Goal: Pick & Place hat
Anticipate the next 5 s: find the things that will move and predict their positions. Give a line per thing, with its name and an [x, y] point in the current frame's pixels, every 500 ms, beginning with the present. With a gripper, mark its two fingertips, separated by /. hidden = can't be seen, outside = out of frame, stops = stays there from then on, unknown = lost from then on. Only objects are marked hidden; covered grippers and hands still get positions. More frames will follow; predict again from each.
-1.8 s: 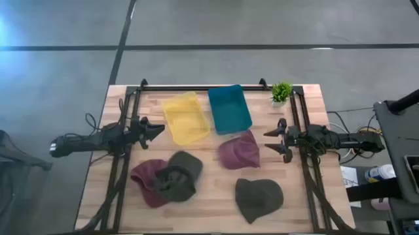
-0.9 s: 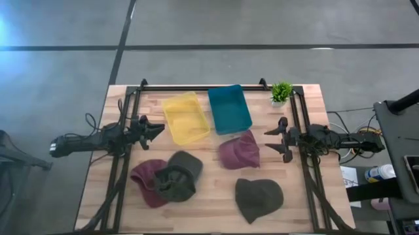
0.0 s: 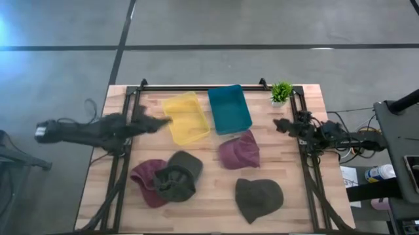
purple cap: [240, 151] [240, 151] [240, 151] [247, 150] [251, 147] [238, 139] [218, 141] [212, 153] [209, 167] [205, 166] [203, 139]
maroon cap: [153, 182] [153, 182] [153, 182] [162, 178] [168, 176] stops
dark gray cap: [178, 177] [178, 177] [178, 177] [190, 172] [200, 168] stops
robot's left gripper: [179, 126]/[179, 126] [210, 169]/[214, 168] [216, 159]/[222, 158] [233, 155]/[239, 155] [250, 154]/[250, 154] [222, 148]/[222, 149] [203, 146]/[203, 147] [202, 168]/[202, 168] [198, 177]/[198, 177] [197, 170]/[197, 170] [196, 157]/[196, 157]
robot's right gripper: [277, 123]/[271, 122] [260, 143]/[259, 144] [259, 151]/[259, 151] [257, 153]/[260, 152] [257, 155]/[259, 155] [264, 161]/[262, 157] [267, 142]/[267, 135] [243, 152]/[246, 146] [226, 173]/[229, 168] [220, 167]/[222, 159] [249, 125]/[254, 118]

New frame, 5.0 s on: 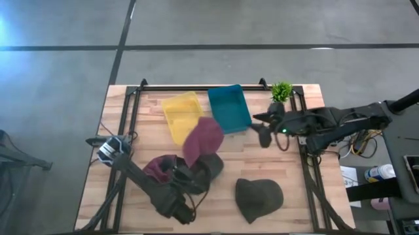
purple cap: [203, 139] [194, 114] [190, 115] [186, 117] [184, 118] [185, 120] stops
robot's left gripper: [196, 157]/[196, 157] [197, 126]/[198, 126] [184, 117]/[184, 117] [185, 115]/[186, 114] [192, 129]/[197, 126] [197, 131]/[203, 132] [185, 108]/[190, 113] [179, 101]/[182, 105] [181, 103]/[184, 108] [181, 108]/[181, 108] [182, 103]/[182, 103]
robot's right gripper: [249, 125]/[254, 118] [259, 129]/[264, 127] [260, 132]/[265, 130] [260, 133]/[265, 131] [259, 133]/[264, 131] [258, 136]/[263, 133] [246, 147]/[251, 143] [238, 150]/[245, 148] [238, 149]/[244, 147] [241, 149]/[248, 147] [242, 151]/[248, 148]

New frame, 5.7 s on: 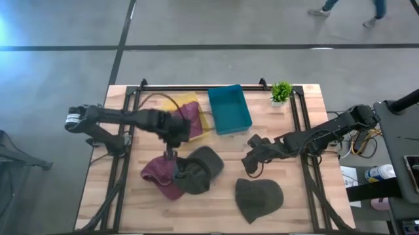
maroon cap: [164, 176] [164, 176] [164, 176] [167, 178] [170, 179] [173, 181] [173, 183] [174, 185] [175, 185] [175, 192] [175, 193]
dark gray cap: [198, 170] [198, 170] [198, 170] [200, 170] [202, 170] [204, 170] [206, 171] [207, 172] [207, 172] [205, 173] [205, 141]
robot's left gripper: [179, 144]/[179, 145] [189, 161]/[189, 166] [172, 171]/[172, 177] [185, 174]/[186, 180] [194, 168]/[195, 174] [211, 167]/[212, 173] [206, 161]/[207, 167] [200, 181]/[200, 186] [205, 179]/[206, 185] [199, 168]/[200, 174] [178, 142]/[180, 146]
robot's right gripper: [242, 160]/[247, 155] [244, 171]/[248, 165] [234, 172]/[238, 167] [223, 171]/[228, 169] [219, 169]/[224, 168] [219, 168]/[225, 167] [220, 169]/[222, 168] [220, 167]/[220, 167] [220, 171]/[220, 171] [219, 169]/[219, 169] [219, 137]/[219, 137]

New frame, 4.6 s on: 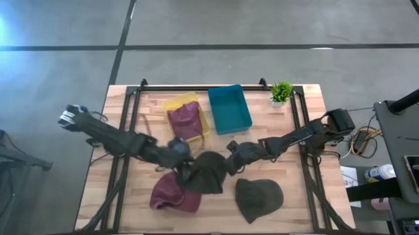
dark gray cap: [205, 173] [206, 133] [213, 104] [223, 106] [223, 107] [224, 115] [226, 121] [226, 121] [224, 119] [221, 116] [221, 116]
teal bin: [230, 110] [230, 110] [230, 110] [229, 110] [224, 110] [225, 116] [227, 120] [227, 120] [225, 119] [223, 116] [223, 116]
robot's left gripper: [196, 161]/[197, 166] [176, 141]/[178, 145] [174, 139]/[177, 143] [179, 141]/[182, 145] [180, 143]/[183, 147] [180, 141]/[183, 146] [180, 139]/[184, 143] [180, 136]/[184, 141] [181, 136]/[185, 141] [178, 150]/[181, 155] [163, 191]/[163, 197]
robot's right gripper: [218, 167]/[218, 167] [218, 129]/[218, 128] [226, 102]/[226, 102] [237, 100]/[237, 100] [229, 102]/[229, 102] [233, 118]/[234, 112] [246, 120]/[245, 111] [244, 123]/[245, 115] [230, 127]/[232, 120] [229, 119]/[230, 111] [242, 144]/[242, 136]

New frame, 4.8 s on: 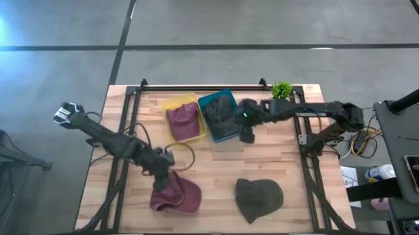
maroon cap: [175, 193] [176, 194] [176, 197] [179, 195] [192, 184] [205, 172] [205, 172] [206, 172] [207, 171] [203, 162] [194, 144]
robot's left gripper: [168, 175]/[169, 180] [161, 210]/[159, 216] [198, 193]/[198, 199] [182, 193]/[180, 199] [191, 195]/[190, 201] [214, 161]/[215, 166] [201, 172]/[202, 177] [210, 173]/[212, 177] [209, 173]/[211, 178] [182, 148]/[185, 153] [165, 136]/[168, 142]
robot's right gripper: [237, 129]/[238, 121] [243, 163]/[243, 154] [247, 176]/[246, 166] [242, 184]/[241, 174] [239, 187]/[236, 178] [240, 182]/[237, 173] [229, 176]/[225, 167] [229, 178]/[224, 170] [224, 172]/[224, 172] [218, 168]/[218, 168] [191, 126]/[191, 126]

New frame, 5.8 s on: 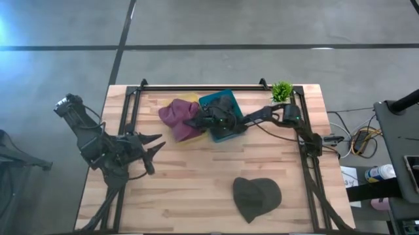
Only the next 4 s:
purple cap: [184, 122] [201, 114] [205, 113] [211, 112] [214, 111] [218, 111] [219, 111] [219, 111] [218, 115]
maroon cap: [181, 116] [197, 106] [199, 106] [208, 105] [210, 105] [216, 106] [219, 106] [219, 106] [217, 111]
dark gray cap: [221, 116] [243, 112] [244, 112] [253, 111] [254, 111] [259, 111] stops
yellow bin: [185, 119] [203, 110] [206, 110] [214, 110] [215, 110] [220, 110] stops
teal bin: [223, 116] [244, 110] [246, 110] [255, 110] [256, 110] [261, 110] stops
robot's left gripper: [162, 135]/[166, 141] [162, 131]/[166, 137] [163, 132]/[166, 138] [164, 128]/[168, 134] [165, 131]/[169, 136] [166, 129]/[170, 134] [166, 129]/[170, 134] [177, 134]/[181, 139] [192, 118]/[195, 122]
robot's right gripper: [183, 121]/[183, 121] [195, 117]/[197, 117] [202, 117]/[205, 116] [212, 118]/[216, 116] [216, 118]/[224, 112] [227, 116]/[235, 107] [229, 113]/[237, 104] [223, 109]/[231, 100] [221, 117]/[228, 108]

